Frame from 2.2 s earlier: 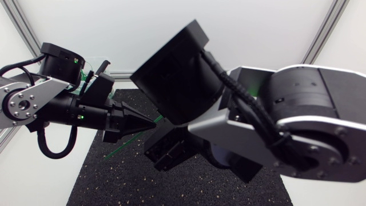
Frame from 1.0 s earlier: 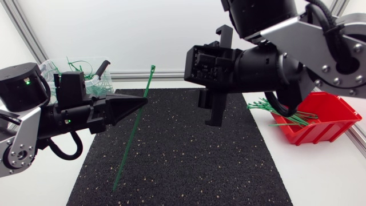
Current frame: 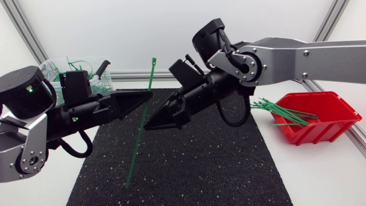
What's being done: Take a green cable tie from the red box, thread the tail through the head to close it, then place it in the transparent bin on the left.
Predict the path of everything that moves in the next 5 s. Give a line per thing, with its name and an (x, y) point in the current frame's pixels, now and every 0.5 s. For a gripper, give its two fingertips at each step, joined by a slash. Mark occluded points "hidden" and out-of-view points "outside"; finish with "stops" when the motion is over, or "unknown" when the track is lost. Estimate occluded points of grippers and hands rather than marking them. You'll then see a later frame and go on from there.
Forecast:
green cable tie: (142, 123) (143, 123) (143, 124) (146, 128) (153, 138) (160, 148) (160, 151) (161, 157) stops
robot's left gripper: (153, 95)/(153, 95) (154, 95)/(154, 95) (154, 96)/(154, 96) (148, 97)/(150, 97) (143, 97)/(147, 94) (149, 102)/(151, 104) (155, 108)/(157, 112) (156, 109)/(157, 112) (157, 111)/(158, 114) stops
robot's right gripper: (142, 130)/(148, 121) (137, 126)/(140, 121) (139, 118)/(140, 118) (142, 117)/(142, 117) (153, 130)/(153, 130) (159, 142)/(159, 142) (155, 147)/(155, 147) (156, 153)/(156, 153) (158, 159)/(158, 159) stops

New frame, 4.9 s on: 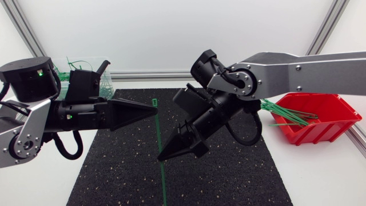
green cable tie: (161, 158) (160, 159) (160, 159) (160, 159) (156, 159) (157, 158) (147, 157) (142, 156) (139, 155) (141, 153) (144, 152)
robot's left gripper: (158, 112)/(158, 113) (158, 112)/(158, 113) (158, 112)/(158, 113) (158, 112)/(158, 112) (158, 112)/(158, 112) (155, 110)/(155, 110) (145, 99)/(145, 99) (141, 104)/(141, 104) (140, 98)/(140, 98) (145, 94)/(145, 94) (148, 93)/(148, 93)
robot's right gripper: (156, 161)/(156, 161) (156, 161)/(156, 161) (155, 163)/(155, 163) (155, 162)/(155, 162) (150, 162)/(150, 162) (152, 160)/(153, 159) (167, 165)/(173, 145) (176, 158)/(186, 128) (173, 141)/(183, 110) (169, 130)/(168, 102) (160, 147)/(145, 132)

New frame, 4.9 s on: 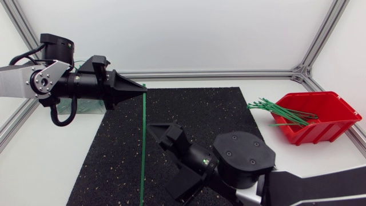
robot's left gripper: (148, 92)/(148, 92) (149, 95)/(149, 95) (152, 96)/(152, 96) (152, 96)/(152, 96) (152, 97)/(152, 96) (150, 95)/(150, 95) (150, 96)/(150, 96) (151, 97)/(151, 97) stops
robot's right gripper: (159, 142)/(146, 124) (157, 160)/(139, 152) (158, 174)/(142, 175) (150, 186)/(133, 189) (143, 183)/(132, 185) (143, 185)/(136, 186) (142, 186)/(140, 186) (143, 185)/(139, 186) (142, 188)/(137, 189) (139, 187)/(137, 187) (134, 181)/(134, 181)

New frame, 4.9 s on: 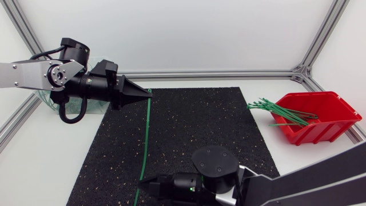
green cable tie: (144, 152) (146, 151) (158, 152) (166, 153) (169, 154) (168, 154) (167, 154) (170, 153) (176, 154) (174, 156) (164, 153)
robot's left gripper: (153, 98)/(153, 98) (151, 104)/(151, 103) (163, 115)/(163, 115) (166, 119)/(166, 118) (170, 123)/(170, 123) (173, 124)/(173, 124) (174, 127)/(174, 127) (173, 127)/(173, 127) (172, 127)/(172, 127) (170, 125)/(170, 125) (159, 125)/(159, 125)
robot's right gripper: (137, 184)/(137, 184) (139, 171)/(139, 171) (152, 175)/(152, 175) (157, 176)/(157, 176) (163, 179)/(163, 179) (160, 181)/(160, 181) (163, 165)/(163, 165) (167, 160)/(167, 160) (175, 161)/(175, 161) (168, 162)/(168, 162) (144, 149)/(144, 149)

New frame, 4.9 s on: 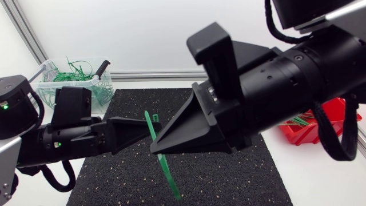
green cable tie: (165, 156) (160, 140) (163, 138) (166, 137) (166, 137) (166, 137) (166, 139) (166, 141) (166, 144) (160, 147) (158, 150)
robot's left gripper: (161, 127)/(162, 127) (156, 118)/(156, 118) (157, 113)/(157, 113) (160, 112)/(160, 112) (159, 110)/(159, 110) (160, 113)/(160, 113) (166, 121)/(166, 121) (163, 122)/(163, 122) (160, 123)/(160, 123) (157, 135)/(157, 135) (151, 128)/(151, 128)
robot's right gripper: (147, 152)/(147, 152) (141, 129)/(141, 129) (147, 121)/(147, 121) (146, 123)/(146, 123) (147, 121)/(147, 121) (149, 119)/(149, 119) (150, 114)/(150, 114) (148, 118)/(148, 118) (150, 113)/(154, 118) (166, 98)/(178, 115) (172, 101)/(194, 117)

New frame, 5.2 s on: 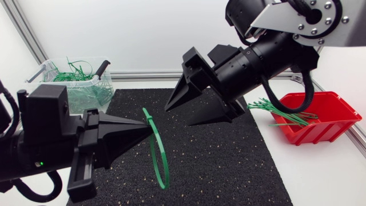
green cable tie: (158, 152) (164, 161) (169, 166) (171, 168) (171, 169) (173, 171) (176, 173) (178, 176) (157, 147) (138, 133) (133, 149)
robot's left gripper: (156, 130)/(156, 131) (162, 141)/(162, 141) (167, 146)/(167, 146) (169, 148)/(169, 148) (169, 148)/(169, 148) (169, 148)/(169, 149) (174, 153)/(174, 153) (175, 158)/(176, 158) (154, 130)/(154, 130) (115, 95)/(118, 97) (71, 55)/(77, 56)
robot's right gripper: (161, 110)/(186, 126) (148, 119)/(170, 134) (151, 124)/(159, 129) (155, 129)/(158, 131) (153, 132)/(158, 135) (155, 132)/(157, 133) (157, 133)/(158, 133) (158, 135)/(158, 135) (167, 136)/(180, 142) (209, 93)/(232, 94) (236, 79)/(267, 76)

